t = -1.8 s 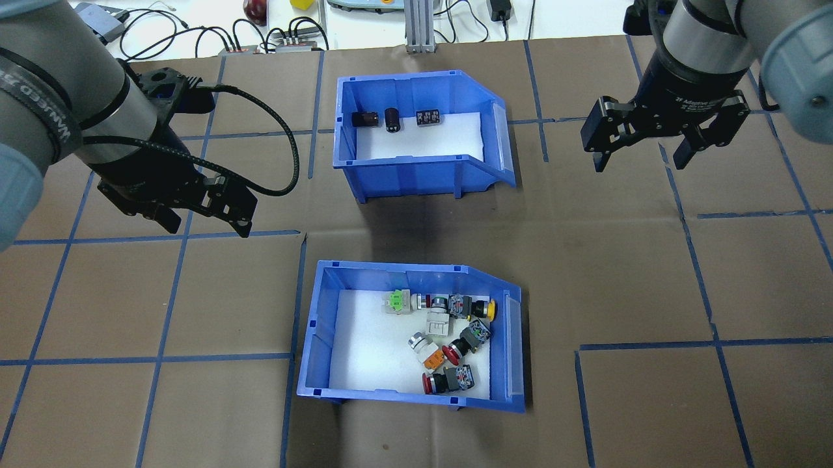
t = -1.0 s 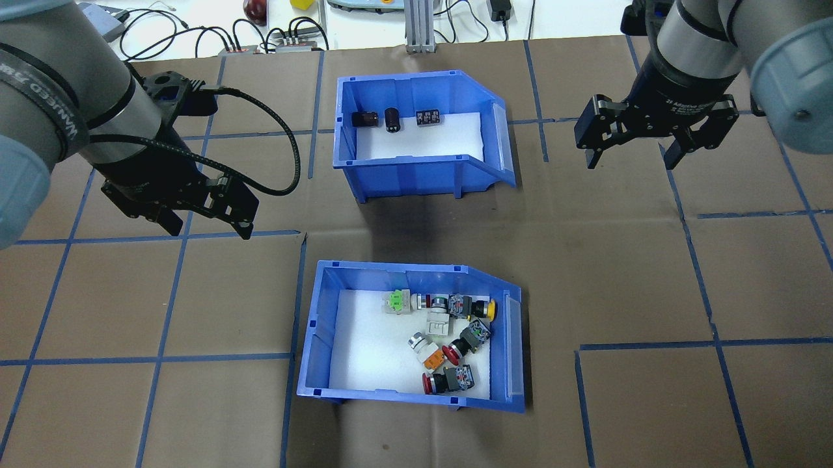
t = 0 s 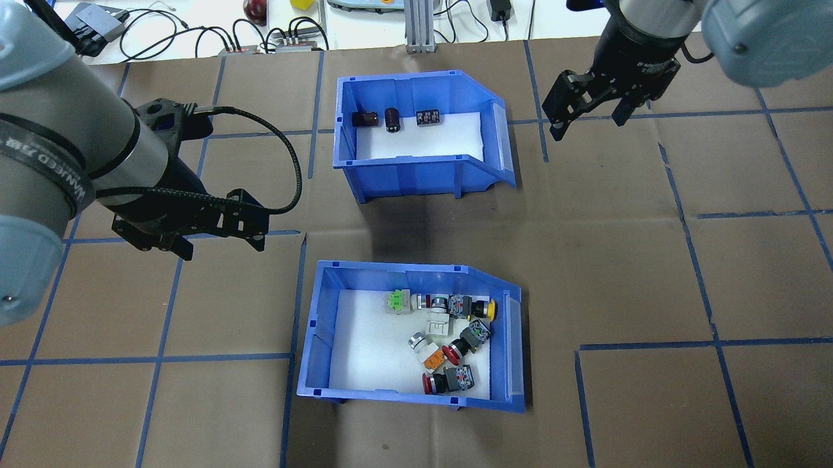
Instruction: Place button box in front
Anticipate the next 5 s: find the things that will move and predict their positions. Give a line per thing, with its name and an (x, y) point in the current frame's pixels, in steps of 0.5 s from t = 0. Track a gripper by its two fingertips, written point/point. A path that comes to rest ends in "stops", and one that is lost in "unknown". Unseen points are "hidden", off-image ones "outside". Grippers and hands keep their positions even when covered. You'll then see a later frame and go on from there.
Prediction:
blue bin with colored buttons: (413, 334) (413, 334) (413, 334) (413, 334) (413, 336) (413, 338) (425, 351) (427, 340) (385, 280) (367, 198) (396, 122)
blue bin with black capacitors: (422, 135) (422, 135) (422, 135) (422, 135) (422, 135) (422, 135) (433, 118) (501, 78) (572, 89) (616, 127) (626, 175)
robot's left gripper: (195, 255)/(259, 246) (216, 336)/(267, 286) (289, 427)/(317, 363) (352, 452)/(367, 392) (366, 443)/(379, 392) (377, 412)/(379, 404) (383, 412)/(383, 412) (373, 391)/(373, 391) (326, 316)/(326, 316) (330, 242)/(330, 241) (368, 154)/(368, 154)
robot's right gripper: (557, 135)/(614, 122) (499, 100)/(534, 68) (437, 117)/(456, 80) (407, 151)/(416, 112) (402, 178)/(406, 148) (404, 177)/(405, 174) (416, 152)/(417, 150) (487, 101)/(487, 99) (576, 114)/(576, 112) (623, 172)/(622, 170) (655, 225)/(654, 223)

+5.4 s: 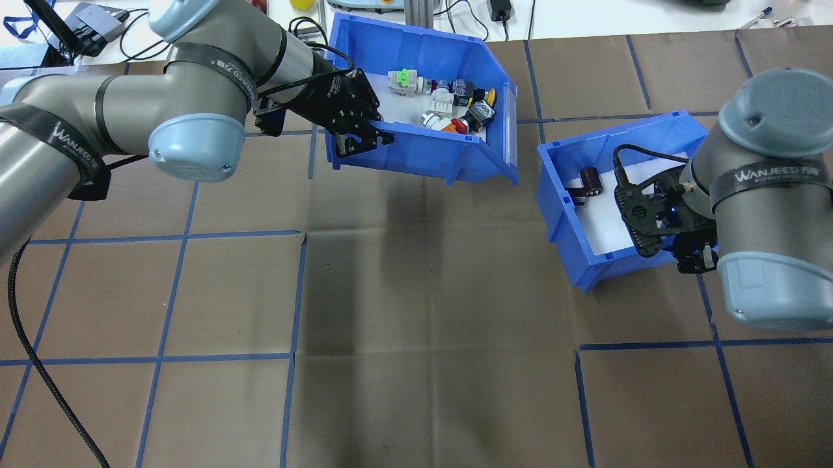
blue bin with colored buttons: (422, 100) (435, 110) (436, 121) (433, 129) (429, 137) stops
blue bin with black capacitors: (634, 196) (644, 217) (645, 245) (615, 252) (581, 254) (519, 253) (488, 262) (478, 275) (475, 283) stops
robot's left gripper: (391, 140)/(391, 140) (407, 145)/(407, 145) (410, 155)/(410, 155) (411, 169)/(411, 155) (405, 183)/(404, 146) (375, 178)/(377, 135) (275, 205)/(310, 159) (205, 230)/(269, 207) (177, 230)/(243, 222) stops
robot's right gripper: (666, 248)/(664, 245) (676, 271)/(675, 268) (663, 304)/(662, 300) (630, 317)/(629, 313) (588, 319)/(587, 314) (509, 304)/(509, 300) (478, 316)/(477, 312) (464, 352)/(464, 306) (460, 360)/(461, 299) (484, 353)/(488, 287) (538, 268)/(566, 211)

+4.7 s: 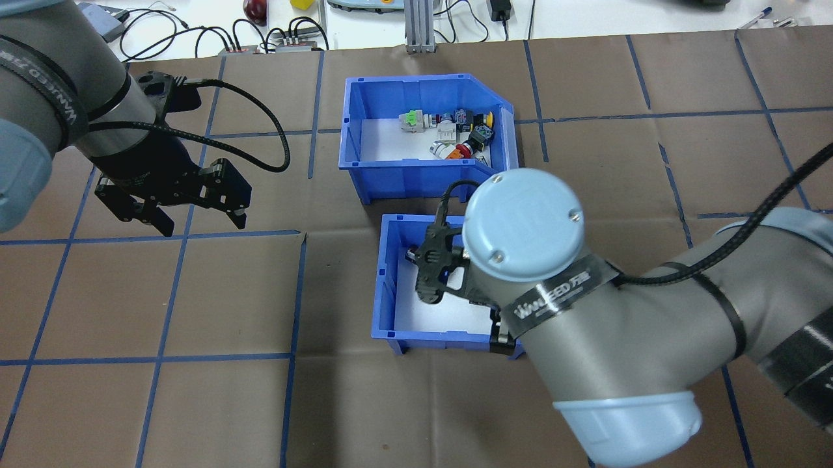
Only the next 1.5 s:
robot's right gripper: (503, 327)/(513, 263) (558, 235)/(604, 189) (579, 197)/(648, 184) (605, 187)/(677, 185)

